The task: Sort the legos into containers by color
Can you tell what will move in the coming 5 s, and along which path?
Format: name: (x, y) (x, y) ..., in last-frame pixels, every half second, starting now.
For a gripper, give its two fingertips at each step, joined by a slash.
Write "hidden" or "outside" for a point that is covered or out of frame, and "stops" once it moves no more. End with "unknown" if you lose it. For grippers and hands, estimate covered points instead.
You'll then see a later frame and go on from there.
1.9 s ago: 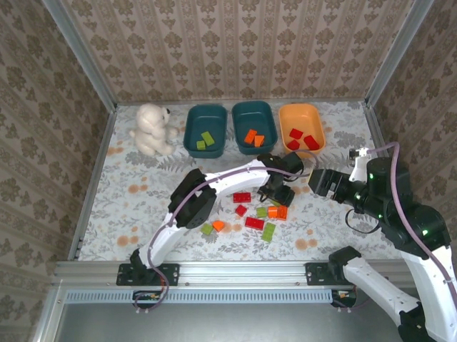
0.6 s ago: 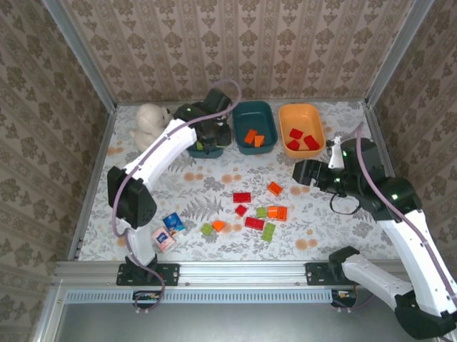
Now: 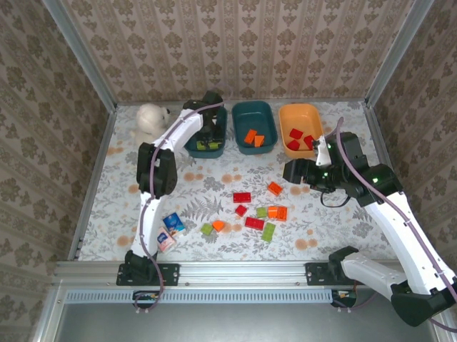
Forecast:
long red lego: (242, 197) (242, 197) (242, 197) (242, 197) (242, 197) (242, 197) hidden (289, 115) (290, 118) (292, 123) (293, 128)
robot's left gripper: (210, 144)/(216, 143) (210, 146)/(220, 145) (201, 133)/(218, 129) (178, 154)/(200, 148) (170, 186)/(190, 179) (171, 186)/(191, 178) (183, 185)/(203, 179) (209, 171)/(228, 168) (211, 169)/(231, 166) stops
robot's right gripper: (285, 173)/(303, 179) (282, 174)/(301, 180) (271, 175)/(292, 175) (235, 196)/(261, 192) (229, 198)/(253, 196) (234, 200)/(250, 198) (241, 172)/(257, 172) (288, 112)/(301, 120) (292, 117)/(303, 125) (293, 123)/(304, 132) (288, 126)/(302, 135)

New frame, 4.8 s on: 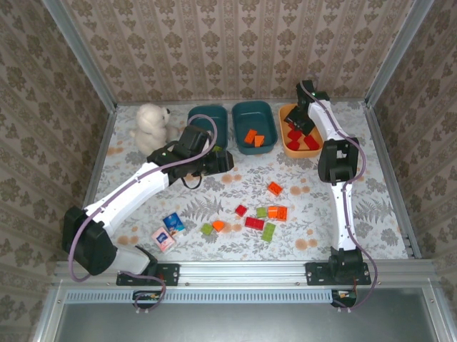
long green lego: (268, 232) (268, 232) (268, 232) (268, 232) (268, 232) (268, 232) (268, 232) (269, 232) (259, 193) (221, 144) (215, 129)
robot's left gripper: (210, 167)/(229, 163) (203, 165)/(222, 161) (186, 181)/(205, 175) (191, 227)/(204, 215) (242, 209)/(258, 207) (257, 236)/(274, 239) (261, 234)/(275, 238) (264, 234)/(271, 236) (259, 204)/(266, 205) (214, 141)/(220, 140) (212, 127)/(216, 125)
robot's right gripper: (290, 124)/(301, 132) (288, 121)/(303, 132) (265, 105)/(285, 113) (239, 209)/(254, 199) (272, 174)/(295, 166) (303, 157)/(329, 154) (310, 161)/(335, 159) (308, 162)/(333, 161) (307, 156)/(332, 156) (274, 150)/(299, 151) (251, 145)/(271, 151)

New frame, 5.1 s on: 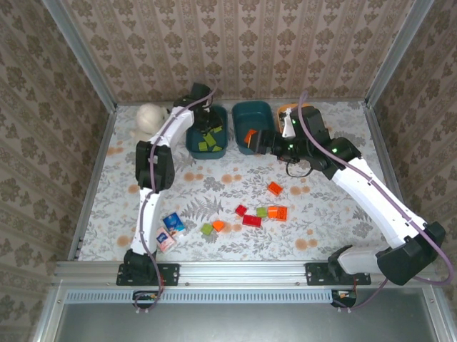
small orange lego: (218, 225) (218, 225) (218, 225) (218, 225) hidden hidden hidden hidden hidden (262, 142) (266, 142)
robot's left gripper: (214, 129)/(218, 126) (215, 133)/(220, 130) (212, 134)/(222, 128) (200, 124)/(215, 116) (148, 191)/(163, 180) (138, 203)/(153, 190) (139, 202)/(153, 189) (144, 197)/(158, 185) (174, 184)/(187, 175) (187, 169)/(201, 161) (188, 169)/(201, 161)
robot's right gripper: (251, 143)/(271, 150) (254, 138)/(274, 146) (259, 147)/(279, 152) (252, 179)/(274, 175) (221, 235)/(235, 220) (214, 233)/(227, 220) (214, 228)/(221, 221) (217, 225)/(222, 220) (239, 142)/(246, 141) (260, 138)/(267, 137) (262, 141)/(269, 141)

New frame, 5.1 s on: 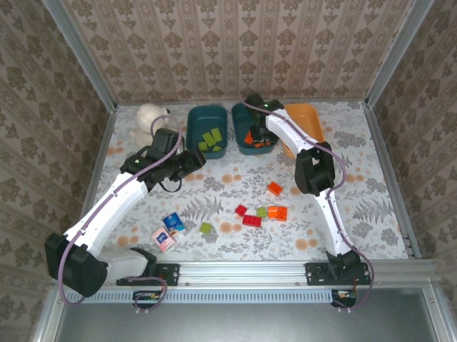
square green lego: (206, 228) (206, 228) (206, 228) (206, 228) hidden hidden hidden hidden hidden (213, 144) (216, 144)
robot's left gripper: (188, 169)/(201, 161) (187, 169)/(201, 161) (190, 171)/(205, 165) (191, 207)/(209, 203) (195, 229)/(210, 219) (201, 234)/(213, 220) (203, 235)/(209, 225) (204, 200)/(209, 193) (205, 134)/(212, 131) (209, 146)/(215, 143) (212, 148)/(220, 145)
robot's right gripper: (261, 142)/(270, 140) (257, 126)/(271, 124) (263, 129)/(280, 128) (267, 188)/(282, 185) (254, 200)/(268, 196) (253, 203)/(265, 198) (254, 204)/(266, 199) (256, 195)/(269, 190) (248, 159)/(263, 160) (249, 154)/(264, 156) (249, 153)/(265, 156)

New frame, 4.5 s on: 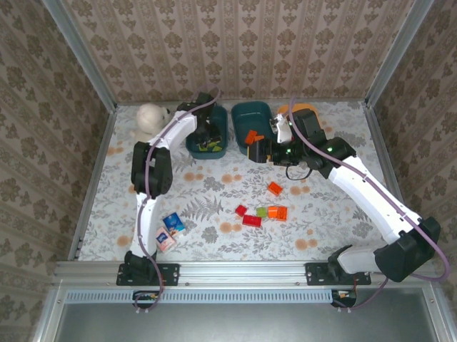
small red lego: (241, 210) (241, 210) (241, 210) (241, 210) hidden (246, 203) (273, 169) (300, 135) (305, 131) (306, 134) (306, 135)
robot's left gripper: (209, 145)/(215, 143) (212, 148)/(219, 145) (208, 144)/(220, 138) (176, 157)/(190, 148) (161, 176)/(174, 166) (163, 176)/(176, 167) (188, 175)/(200, 168) (224, 164)/(236, 159) stops
robot's right gripper: (249, 154)/(264, 156) (249, 153)/(265, 156) (251, 158)/(267, 159) (230, 208)/(244, 198) (237, 221)/(250, 208) (238, 213)/(243, 207) (254, 171)/(261, 168) (303, 126)/(309, 128) (303, 127)/(310, 130) (302, 129)/(311, 132) (296, 119)/(310, 124)

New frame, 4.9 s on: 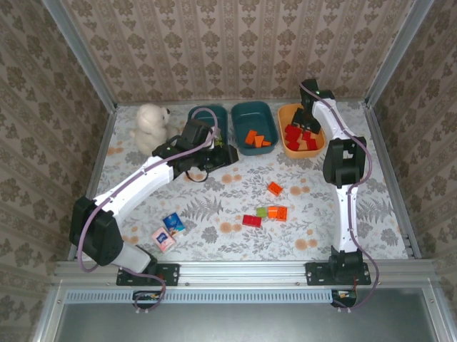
square green lego: (261, 212) (261, 212) (261, 212) (261, 212) (261, 212) (261, 212) (256, 199) (250, 186) (245, 173) (221, 148) (203, 128)
robot's left gripper: (224, 163)/(237, 158) (227, 167)/(240, 163) (248, 180)/(263, 175) (242, 195)/(256, 192) (246, 208)/(260, 207) (251, 207)/(265, 207) (253, 211)/(266, 213) (257, 212)/(265, 213) (242, 175)/(249, 175) (199, 123)/(205, 121) (198, 127)/(204, 126)
robot's right gripper: (298, 126)/(311, 131) (287, 110)/(305, 115) (291, 186)/(308, 188) (286, 200)/(304, 201) (286, 203)/(304, 204) (287, 202)/(304, 204) (288, 201)/(305, 202) (288, 200)/(305, 201) (288, 189)/(305, 190) (262, 178)/(278, 179) (254, 175)/(270, 176)

